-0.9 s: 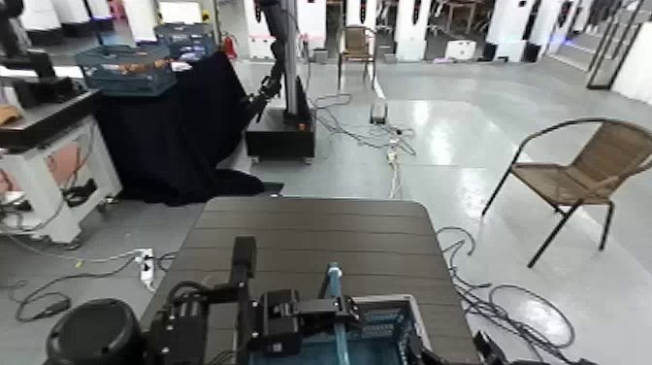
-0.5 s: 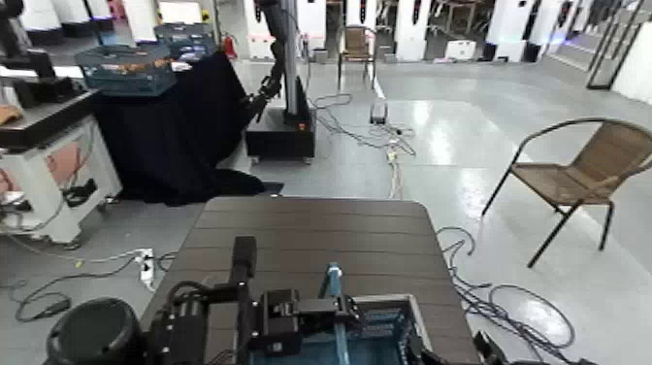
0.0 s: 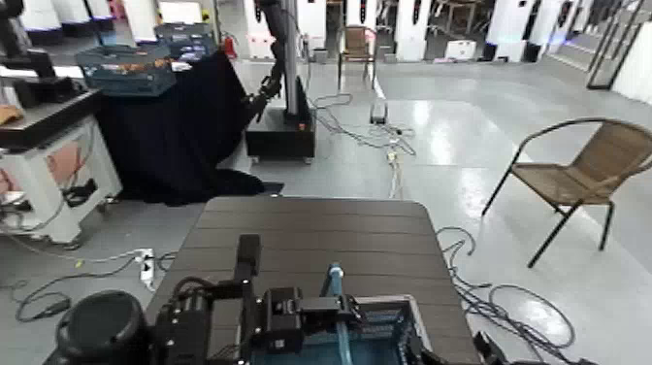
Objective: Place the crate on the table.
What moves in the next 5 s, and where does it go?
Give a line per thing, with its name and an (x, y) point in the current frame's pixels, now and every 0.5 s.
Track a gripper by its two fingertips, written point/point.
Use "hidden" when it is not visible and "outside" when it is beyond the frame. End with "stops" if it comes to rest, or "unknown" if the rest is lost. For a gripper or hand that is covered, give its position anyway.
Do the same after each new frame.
blue plastic crate with handle: (339, 349) (341, 338) (337, 323) (334, 318) (328, 309) stops
robot's left gripper: (370, 312)/(370, 311) (370, 295)/(370, 294) (367, 275)/(367, 274) (364, 267)/(364, 266) (357, 259)/(357, 258) (352, 258)/(352, 257) (347, 264)/(350, 255) (333, 272)/(341, 248) (318, 270)/(326, 245) (288, 260)/(300, 243) (245, 258)/(268, 252)
robot's right gripper: (417, 340)/(484, 346) (415, 341)/(482, 347) (411, 339)/(478, 344) (409, 338)/(475, 343) (406, 336)/(472, 340) (405, 336)/(471, 339) (405, 335)/(471, 339) (406, 335)/(472, 339) (408, 336)/(474, 340) (411, 338)/(477, 343) (413, 339)/(479, 344)

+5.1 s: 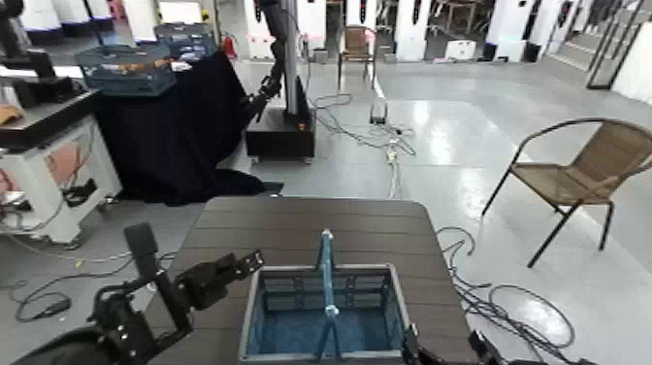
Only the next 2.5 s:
robot's left gripper: (237, 257)/(262, 253) (192, 271)/(235, 271) (161, 300)/(219, 300) (149, 322)/(213, 323) stops

